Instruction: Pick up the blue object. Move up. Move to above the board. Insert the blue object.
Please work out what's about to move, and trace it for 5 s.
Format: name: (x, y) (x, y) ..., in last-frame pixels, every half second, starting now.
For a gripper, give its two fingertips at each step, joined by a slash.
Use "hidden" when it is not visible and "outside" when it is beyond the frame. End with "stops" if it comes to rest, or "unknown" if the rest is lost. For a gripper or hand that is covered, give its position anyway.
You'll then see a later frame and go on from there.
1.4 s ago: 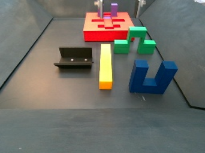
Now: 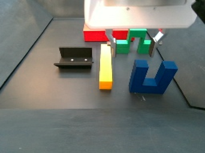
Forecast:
blue U-shaped block: (152, 78) (152, 78) (152, 78) (151, 77) (151, 74) (151, 70) (152, 66) (158, 52) (174, 6) hidden hidden
gripper: (114, 55)/(148, 55) (119, 60)/(151, 61) (120, 69)/(151, 69) (127, 74)/(145, 73) (130, 70)/(144, 70) (127, 67)/(140, 67) (129, 62)/(143, 63) (132, 47)/(148, 47) outside outside outside

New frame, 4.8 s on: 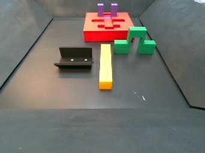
blue U-shaped block: hidden hidden hidden hidden (107, 2) (106, 5) (104, 9) (106, 12) (109, 14) (110, 16) (110, 17)
gripper: outside outside outside outside outside (88, 5)/(97, 5) (89, 6)/(97, 6) (91, 8)/(100, 8) (97, 10)/(105, 10) (97, 12)/(105, 12) (96, 15)/(104, 15)

